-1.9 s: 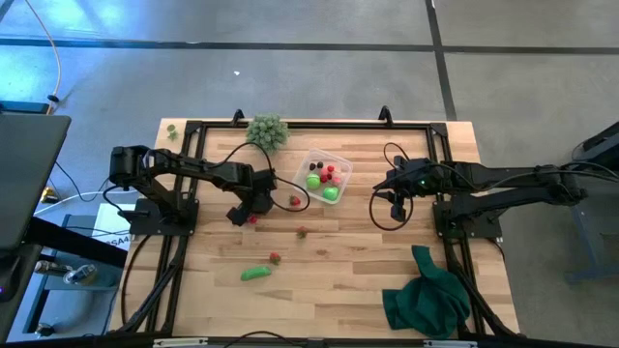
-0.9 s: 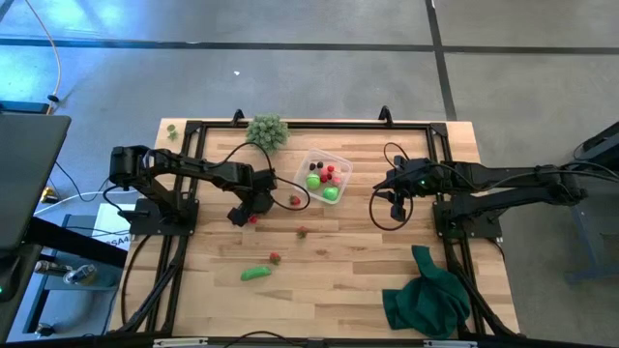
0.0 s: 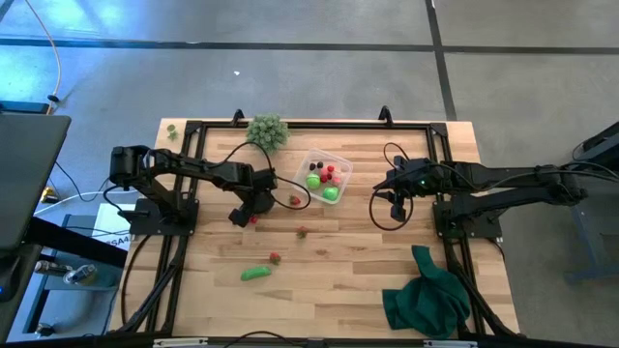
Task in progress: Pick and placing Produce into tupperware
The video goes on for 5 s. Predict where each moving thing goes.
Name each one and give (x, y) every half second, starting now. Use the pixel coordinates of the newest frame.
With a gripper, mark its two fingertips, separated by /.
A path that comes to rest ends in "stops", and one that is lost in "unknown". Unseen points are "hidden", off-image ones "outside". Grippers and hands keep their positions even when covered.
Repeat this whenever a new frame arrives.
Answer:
dark red strawberry: hidden hidden hidden hidden (320, 159) (326, 159) (325, 173) (324, 176) stops
robot's left gripper: (264, 205)/(258, 213) (266, 207)/(262, 213) (266, 207)/(262, 213) (285, 196)/(281, 203) (323, 159)/(320, 168) (335, 154)/(333, 162) (332, 173)/(329, 180) (330, 173)/(328, 180) (331, 171)/(327, 181) (329, 164)/(325, 175) (307, 161)/(303, 171)

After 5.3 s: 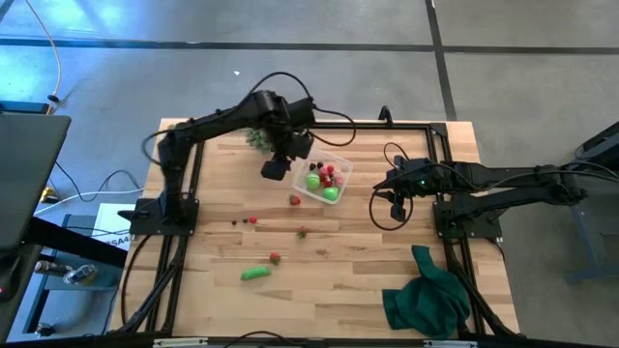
robot's left gripper: (293, 162)/(289, 170) (282, 173)/(278, 183) (254, 195)/(251, 205) (255, 211)/(249, 219) (254, 218)/(248, 225) (256, 220)/(250, 227) (258, 221)/(253, 229) (256, 222)/(253, 231) (261, 222)/(260, 230) (262, 218)/(260, 226) (261, 216)/(260, 225)

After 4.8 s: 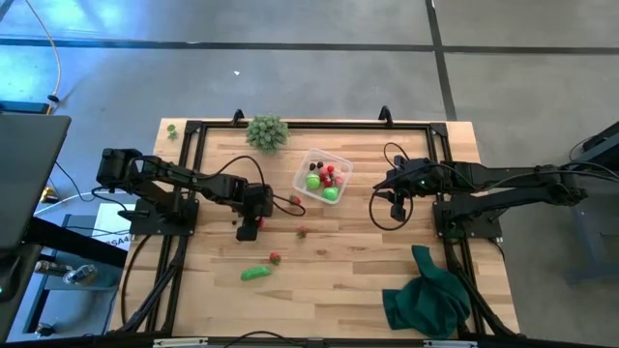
small red berry: (259, 222) (259, 219) (259, 219) (259, 219) (281, 200) (303, 182) (321, 164) (325, 175) (324, 185) stops
robot's left gripper: (262, 216)/(261, 225) (261, 218)/(260, 226) (261, 217)/(260, 226) (261, 218)/(261, 224) (267, 217)/(267, 223) (300, 200)/(299, 207) (326, 157)/(325, 165) (326, 175)/(324, 181) (323, 182)/(321, 188) (324, 181)/(322, 189) (321, 174)/(318, 183)

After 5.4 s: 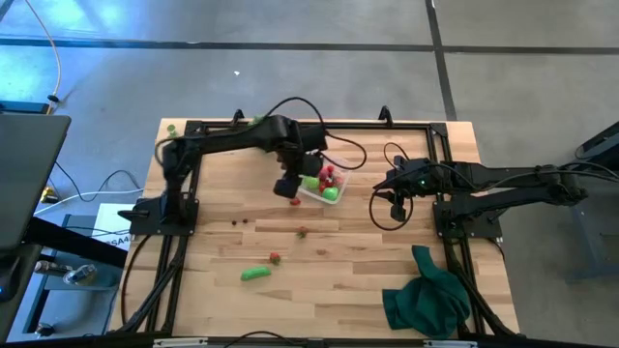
robot's left gripper: (303, 176)/(299, 184) (289, 182)/(288, 192) (283, 193)/(282, 202) (288, 195)/(287, 204) (293, 194)/(292, 203) (294, 195)/(292, 207) (296, 193)/(294, 209) (297, 195)/(296, 210) stops

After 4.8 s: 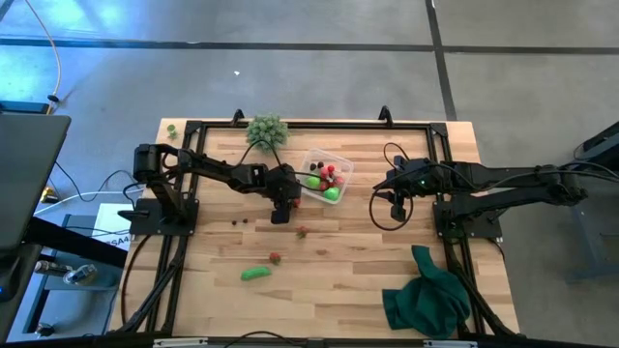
red strawberry with leaves: (295, 202) (295, 206) (295, 216) (317, 212) (331, 177) (329, 174) (326, 180) stops
robot's left gripper: (298, 198)/(297, 206) (298, 202)/(298, 210) (299, 213)/(298, 220) (320, 213)/(316, 220) (339, 175)/(335, 185) (329, 168)/(326, 176) (323, 178)/(320, 186) (324, 180)/(321, 187) (326, 177)/(322, 188) (317, 176)/(313, 188) (303, 185)/(295, 196)

